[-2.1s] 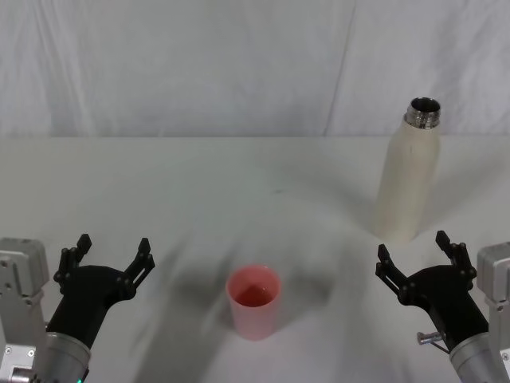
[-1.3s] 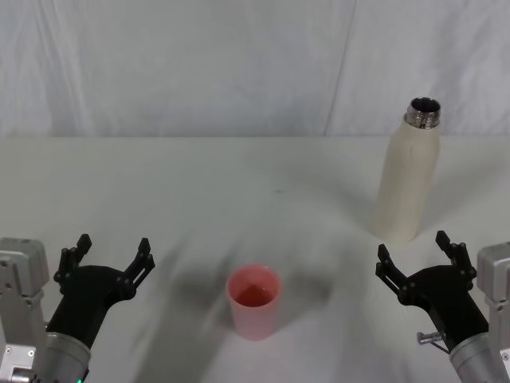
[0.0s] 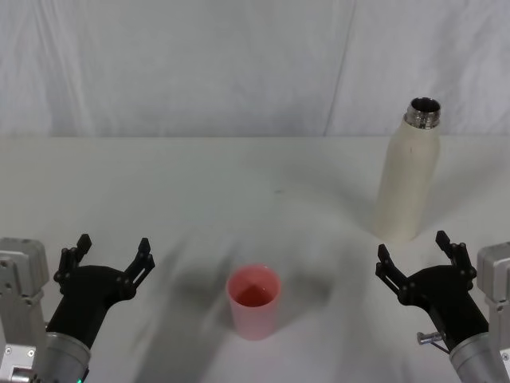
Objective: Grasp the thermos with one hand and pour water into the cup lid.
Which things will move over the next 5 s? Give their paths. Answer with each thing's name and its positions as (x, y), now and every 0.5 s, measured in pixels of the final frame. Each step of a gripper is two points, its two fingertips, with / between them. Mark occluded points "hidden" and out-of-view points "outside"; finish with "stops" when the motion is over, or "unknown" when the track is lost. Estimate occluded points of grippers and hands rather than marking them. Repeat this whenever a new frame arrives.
robot's right gripper: (382, 243)/(437, 233) (382, 244)/(437, 233) (382, 243)/(437, 233) (382, 243)/(437, 233) (383, 229)/(438, 217) (397, 206)/(449, 196) (391, 204)/(441, 193) (388, 210)/(435, 202) (385, 202)/(432, 194) (383, 194)/(428, 186) (378, 188)/(423, 181)

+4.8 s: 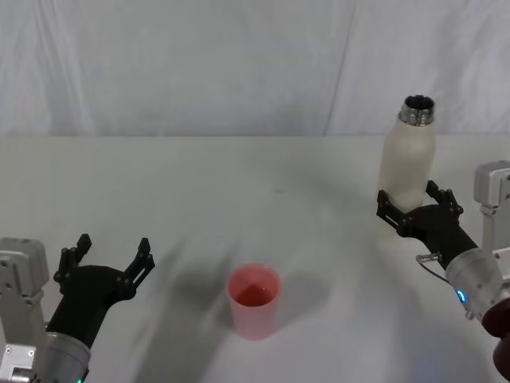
cream thermos bottle: (406, 173) (404, 172) (404, 172) (405, 172) (406, 172) (406, 172) (406, 172) (406, 172) (410, 159) (415, 150) (403, 164)
robot's right gripper: (380, 190)/(426, 182) (376, 188)/(421, 181) (376, 191)/(420, 183) (373, 189)/(416, 182) (373, 184)/(416, 178) (374, 184)/(416, 178) (374, 185)/(416, 178) (374, 185)/(416, 178) (377, 172)/(420, 163) (381, 169)/(424, 155) (378, 181)/(422, 162)

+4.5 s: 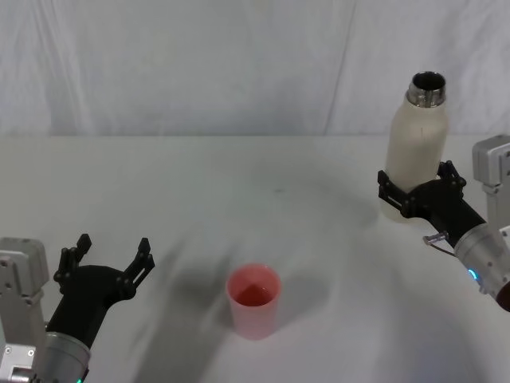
cream thermos bottle: (415, 150) (403, 164) (392, 178) (380, 192) (363, 203) (355, 208) (350, 212) (346, 215) (342, 218) (337, 220) (333, 223)
robot's right gripper: (381, 169)/(424, 155) (378, 181)/(422, 162) (368, 204)/(410, 177) (355, 218)/(395, 184) (345, 226)/(381, 186) (342, 224)/(375, 182) (343, 223)/(370, 179) (344, 225)/(368, 181) (343, 225)/(364, 182) (338, 224)/(357, 182) (333, 228)/(350, 186)

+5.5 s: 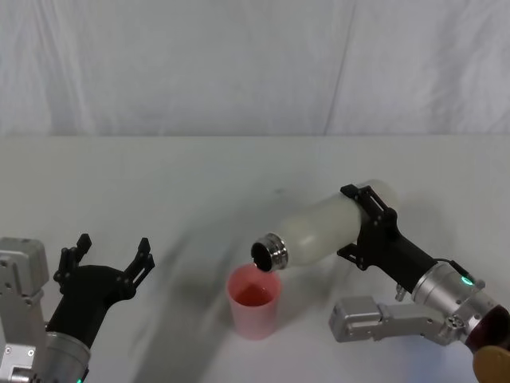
robot's right gripper: (327, 229)/(342, 188) (328, 223)/(342, 183) (327, 222)/(340, 182) (325, 224)/(337, 183) (324, 222)/(336, 182) (324, 219)/(335, 180) (323, 220)/(333, 180) (325, 219)/(335, 180) stops

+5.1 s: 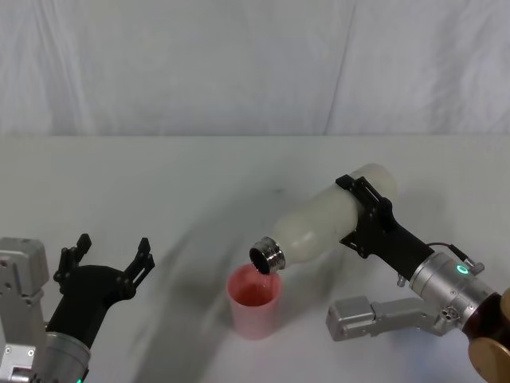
cream thermos bottle: (327, 218) (328, 217) (328, 216) (328, 216) (328, 217) (328, 219) (328, 219) (332, 211) (356, 184) (414, 153) (442, 162)
robot's right gripper: (329, 218)/(338, 179) (330, 217)/(339, 179) (330, 216)/(339, 177) (330, 216)/(339, 177) (330, 217)/(339, 178) (330, 219)/(339, 180) (330, 220)/(339, 181) (328, 220)/(341, 179) (343, 190)/(379, 151) (384, 167)/(428, 147) (406, 180)/(451, 172)

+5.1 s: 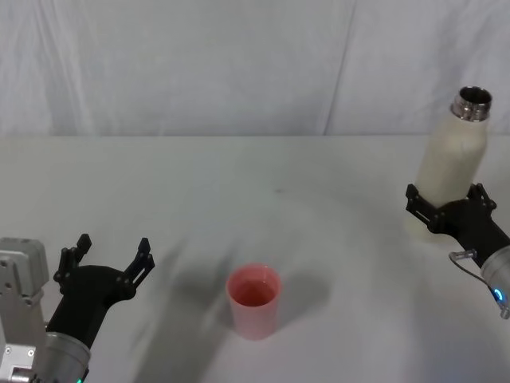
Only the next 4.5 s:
cream thermos bottle: (448, 167) (452, 172) (436, 169) (425, 171) (415, 174) (410, 175) (410, 175) (414, 176) stops
robot's right gripper: (410, 184)/(454, 176) (414, 187)/(458, 180) (401, 182)/(444, 176) (383, 184)/(424, 177) (377, 188)/(418, 180) (376, 189)/(418, 180) (376, 189)/(419, 180) (384, 193)/(428, 184) (393, 206)/(437, 196) (405, 218)/(451, 210)

